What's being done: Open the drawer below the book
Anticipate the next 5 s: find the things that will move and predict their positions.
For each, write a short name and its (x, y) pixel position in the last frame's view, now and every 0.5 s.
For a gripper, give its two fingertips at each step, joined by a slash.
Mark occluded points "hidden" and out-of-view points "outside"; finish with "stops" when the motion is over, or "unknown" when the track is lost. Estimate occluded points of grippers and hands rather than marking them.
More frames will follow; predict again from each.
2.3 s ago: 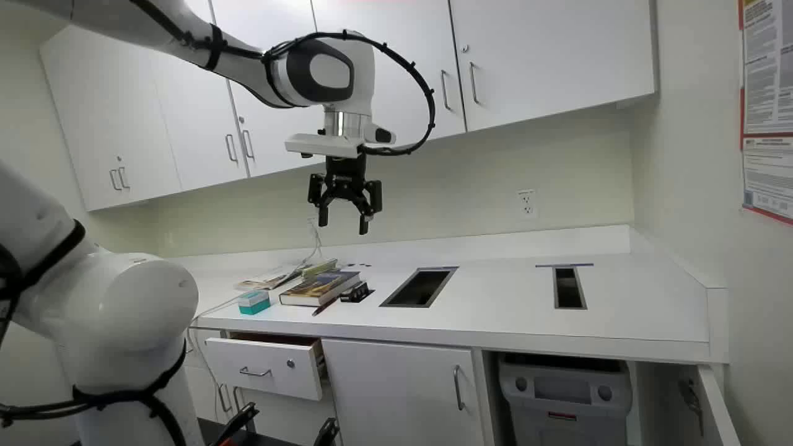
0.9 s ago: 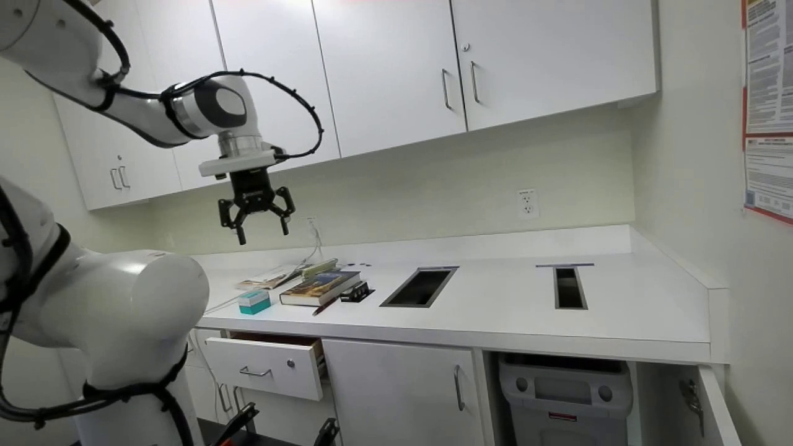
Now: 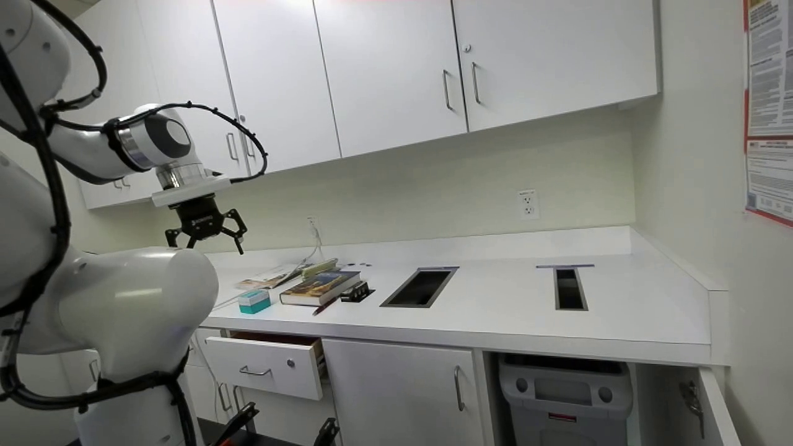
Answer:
gripper: (241, 255)/(201, 270) (220, 268)/(188, 292) (208, 285)/(186, 314) (214, 302)/(193, 332) (212, 302)/(192, 332) (204, 326)/(188, 358) (221, 347)/(207, 378) (222, 354)/(209, 384) (225, 355)/(213, 386) (234, 358)/(227, 387) (243, 358)/(239, 386)

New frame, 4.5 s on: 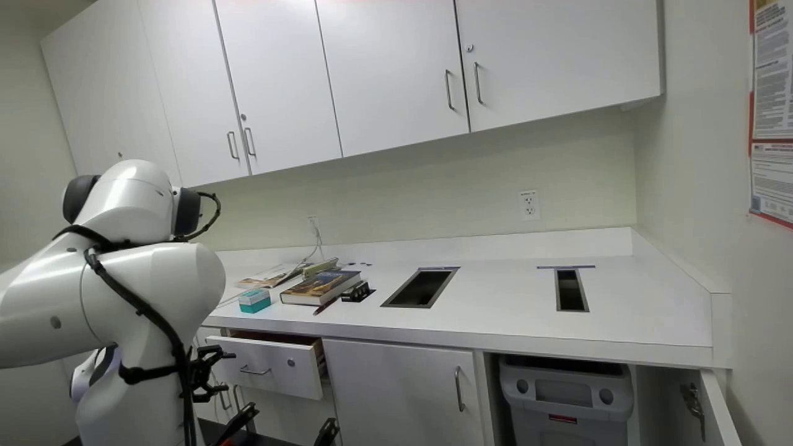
white drawer with metal handle: (265, 365) (265, 365) (265, 365) (265, 366) (264, 367) (263, 367) (258, 372) (248, 382) stops
gripper: (235, 358)/(228, 387) (243, 358)/(239, 386) (244, 359)/(240, 388) (245, 356)/(243, 384) (250, 359)/(249, 372) (250, 369)/(250, 372) (235, 380)/(235, 384) (199, 407)/(199, 411) (176, 425)/(176, 429) (172, 402)/(168, 426) (159, 371)/(136, 405)

